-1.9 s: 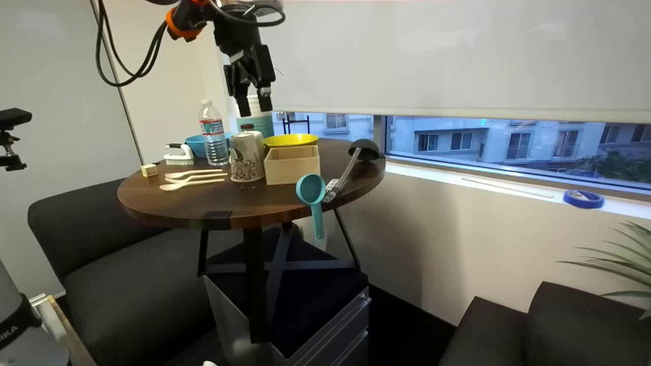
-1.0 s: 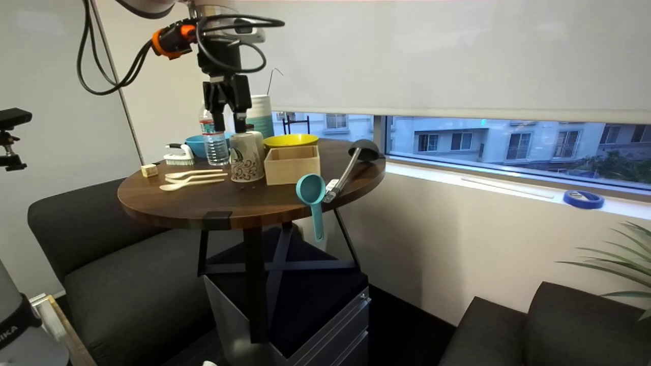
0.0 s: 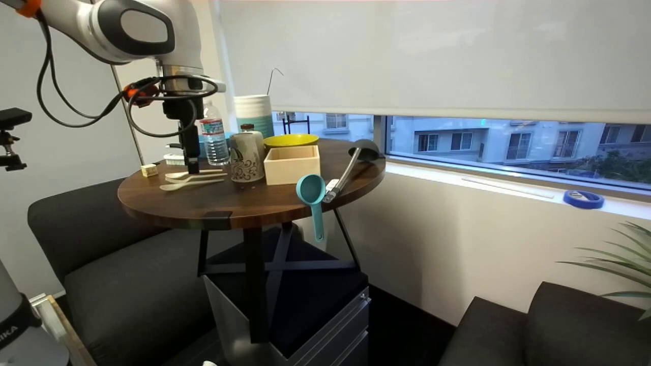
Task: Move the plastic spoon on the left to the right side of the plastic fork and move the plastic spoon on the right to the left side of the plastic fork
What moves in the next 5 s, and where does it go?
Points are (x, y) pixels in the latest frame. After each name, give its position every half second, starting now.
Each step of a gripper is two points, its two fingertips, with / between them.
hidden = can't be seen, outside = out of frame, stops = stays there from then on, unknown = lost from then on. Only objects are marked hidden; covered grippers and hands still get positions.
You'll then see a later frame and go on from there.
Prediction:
gripper: (195, 172)/(191, 165) (199, 184)/(195, 175) (194, 172)/(190, 164) (191, 163)/(188, 155) (198, 172)/(194, 165) (199, 173)/(196, 167) (198, 175)/(196, 170) (197, 175)/(196, 173) (198, 170)/(198, 169) (189, 166)/(189, 166) (189, 185)/(189, 185)

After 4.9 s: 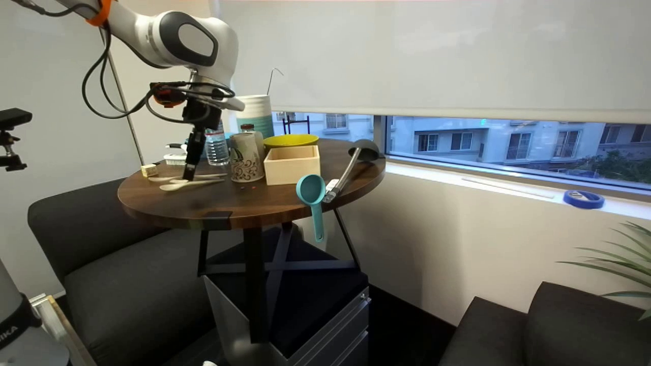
cream plastic spoon: (180, 178) (189, 188) stops
cream plastic spoon: (189, 184) (189, 184) (189, 184) (189, 184) (189, 184) (189, 184) (189, 184) (189, 184) (189, 184) (188, 181) (181, 164)
gripper: (189, 180)/(189, 179) (195, 191)/(195, 190) (198, 181)/(198, 176) (197, 179)/(195, 169) (203, 185)/(201, 175) (204, 186)/(202, 178) (204, 183)/(201, 173) (204, 183)/(201, 174) (204, 186)/(202, 181) (202, 182)/(202, 181) (195, 162)/(194, 161)

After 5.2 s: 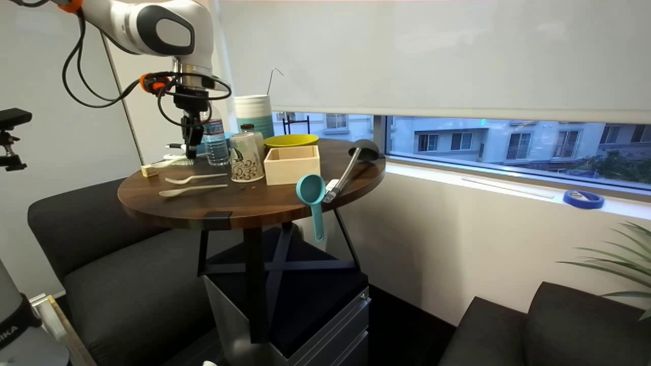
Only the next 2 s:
cream plastic spoon: (177, 160) (181, 168) (186, 174) stops
gripper: (192, 159)/(191, 157) (194, 168)/(193, 167) (199, 173)/(198, 171) (203, 162)/(198, 156) (193, 144)/(188, 136)

